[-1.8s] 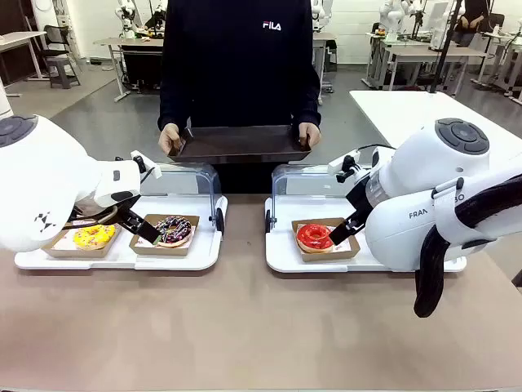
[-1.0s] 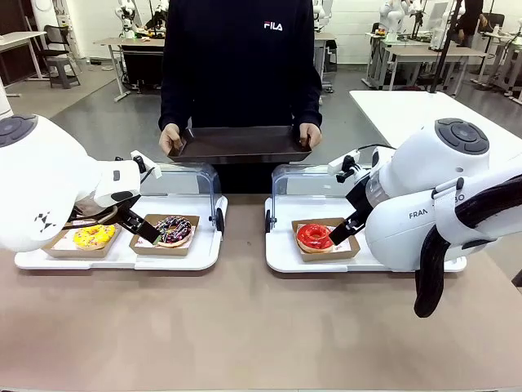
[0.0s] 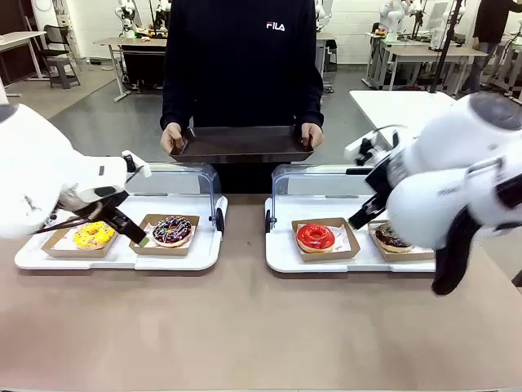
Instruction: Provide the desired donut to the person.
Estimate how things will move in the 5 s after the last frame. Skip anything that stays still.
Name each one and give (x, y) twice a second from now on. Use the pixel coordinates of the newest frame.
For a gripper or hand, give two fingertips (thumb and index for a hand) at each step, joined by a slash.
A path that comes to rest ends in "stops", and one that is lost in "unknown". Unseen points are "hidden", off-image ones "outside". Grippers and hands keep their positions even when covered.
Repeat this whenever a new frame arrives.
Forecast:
robot's left gripper: (146, 242)/(120, 224) (76, 241)/(66, 223) (50, 240)/(46, 220) (35, 238)/(36, 218) (30, 230)/(35, 210) stops
robot's right gripper: (375, 206)/(349, 227) (442, 191)/(433, 219) (450, 184)/(449, 215) (458, 180)/(459, 211) (459, 180)/(464, 213) (465, 176)/(471, 209) (465, 178)/(472, 212) stops

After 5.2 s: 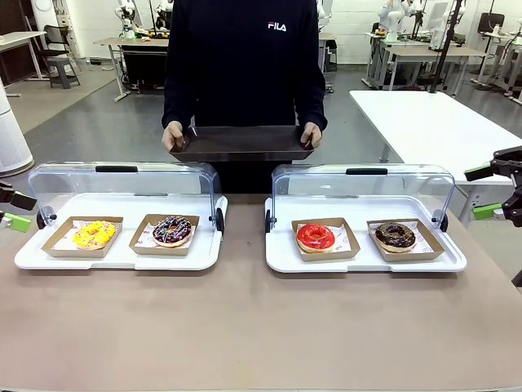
black serving tray: (241, 144) (247, 136) (242, 137) (236, 138) (240, 138) (247, 137) (250, 137) stops
hand on the left: (181, 145)/(171, 151) (185, 135)/(178, 146) (179, 133)/(172, 154) (173, 132)/(165, 161) (173, 133)/(164, 163) (176, 134)/(165, 163) stops
hand on the right: (303, 142)/(313, 147) (307, 137)/(316, 141) (300, 136)/(309, 141) (293, 135)/(302, 141) (297, 134)/(307, 139) (305, 133)/(315, 138) (309, 132)/(319, 137) stops
robot's left gripper: (29, 228)/(34, 207) (29, 228)/(34, 207) (29, 228)/(34, 207) (29, 228)/(34, 207) (29, 228)/(34, 207) (29, 228)/(35, 207) (29, 228)/(35, 207) (73, 231)/(82, 206) (118, 260)/(129, 231) (129, 259)/(135, 230) (135, 259)/(139, 230)

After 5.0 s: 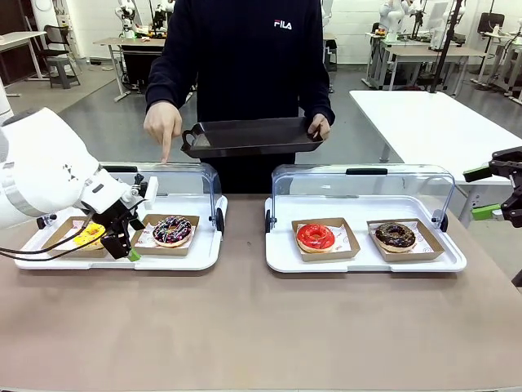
sprinkled donut in cardboard box: (166, 234) (166, 234) (167, 234) (163, 231) (154, 232) (124, 225) (94, 193) (86, 165) stops
black serving tray: (253, 137) (253, 138) (254, 138) (254, 138) (254, 138) (254, 138) (254, 139) (252, 140) (249, 140) (236, 145) (233, 151)
hand on the left: (179, 135)/(165, 163) (179, 135)/(165, 163) (179, 135)/(165, 163) (179, 135)/(165, 163) (179, 135)/(165, 163) (178, 132)/(165, 159) (184, 132)/(179, 149) (186, 134)/(183, 148) (182, 133)/(181, 146) (157, 132)/(161, 147) (153, 138)/(157, 154)
hand on the right: (310, 132)/(321, 137) (311, 133)/(321, 138) (311, 133)/(321, 138) (312, 133)/(322, 139) (312, 133)/(322, 139) (312, 133)/(322, 139) (312, 134)/(322, 140) (311, 136)/(321, 141) (311, 131)/(319, 141) (315, 138)/(319, 149) (316, 144)/(320, 157)
robot's left gripper: (135, 259)/(139, 230) (137, 260)/(141, 233) (137, 255)/(139, 241) (138, 251)/(138, 251) (131, 252)/(131, 252) (94, 243)/(94, 243) (47, 223)/(48, 223) (46, 191)/(46, 191) stops

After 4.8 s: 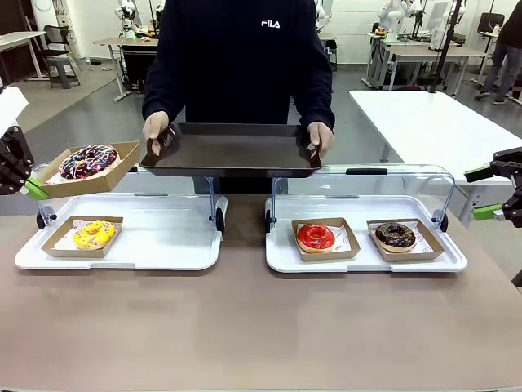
sprinkled donut in cardboard box: (86, 169) (92, 166) (98, 162) (157, 127) (192, 134) (207, 140) (207, 146) (206, 148) (207, 144) (210, 131) (214, 130)
black serving tray: (232, 150) (233, 151) (234, 152) (235, 150) (238, 150) (239, 149) (238, 149) (237, 150) (239, 147) (244, 134) (241, 134)
hand on the left: (153, 138)/(157, 154) (153, 138)/(157, 155) (154, 137)/(158, 155) (155, 138)/(159, 154) (157, 138)/(161, 154) (158, 138)/(162, 154) (157, 139)/(161, 154) (156, 139)/(160, 155) (162, 135)/(164, 151) (174, 125)/(171, 140) (179, 127)/(175, 140)
hand on the right: (316, 144)/(320, 157) (316, 144)/(320, 158) (317, 144)/(321, 158) (320, 143)/(323, 156) (323, 141)/(326, 154) (324, 140)/(327, 154) (323, 140)/(326, 154) (322, 141)/(325, 155) (320, 136)/(323, 150) (315, 123)/(319, 137) (310, 124)/(312, 138)
robot's left gripper: (45, 195)/(46, 195) (45, 195)/(46, 195) (50, 192)/(50, 191) (128, 136)/(129, 136) (179, 138)/(179, 138) (181, 151)/(181, 150) (180, 152)/(183, 144) (173, 156)/(181, 138) (168, 154)/(178, 131) (163, 154)/(175, 132) (168, 155)/(179, 134)

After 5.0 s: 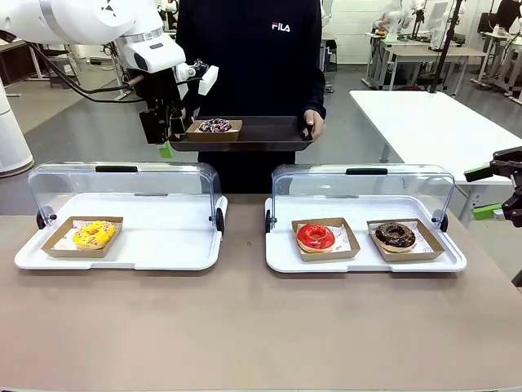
sprinkled donut in cardboard box: (214, 130) (214, 131) (214, 131) (214, 131) (214, 131) (214, 131) (214, 131) (214, 131) (215, 131) (209, 130) (198, 129)
black serving tray: (241, 134) (240, 135) (239, 135) (239, 135) (238, 135) (238, 135) (239, 135) (239, 134) (240, 134) (235, 133) (224, 133)
hand on the left: (179, 127)/(175, 140) (175, 126)/(176, 139) (173, 125)/(177, 137) (173, 125)/(177, 137) (172, 125)/(176, 137) (172, 125)/(176, 137) (173, 125)/(177, 137) (173, 125)/(177, 137) (174, 126)/(178, 136) (169, 126)/(173, 135) (157, 124)/(161, 134)
hand on the right: (310, 124)/(312, 138) (309, 126)/(312, 139) (308, 127)/(312, 140) (308, 127)/(312, 140) (308, 127)/(311, 140) (308, 127)/(312, 140) (308, 127)/(312, 140) (309, 126)/(312, 140) (334, 125)/(341, 141) (382, 136)/(398, 156) (380, 143)/(396, 164)
robot's left gripper: (168, 155)/(179, 134) (164, 153)/(174, 131) (97, 160)/(109, 138) (73, 185)/(82, 159) (61, 200)/(69, 174) (44, 204)/(50, 180) (37, 203)/(42, 180) stops

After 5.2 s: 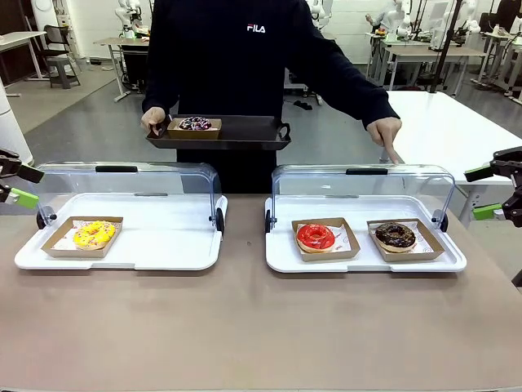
sprinkled donut in cardboard box: (194, 128) (203, 128) (211, 127) (214, 127) stops
black serving tray: (219, 132) (228, 132) (236, 132) (239, 131) stops
hand on the left: (152, 123)/(157, 133) (161, 123)/(166, 133) (169, 123)/(174, 134) stops
robot's right gripper: (467, 179)/(475, 214) (467, 179)/(475, 214) (467, 179)/(475, 214) (467, 174)/(474, 209) (428, 184)/(436, 215) (429, 228)/(442, 259) (429, 231)/(443, 261) (429, 233)/(443, 262) (425, 243)/(434, 260) (428, 249)/(431, 254) (430, 251)/(430, 252)

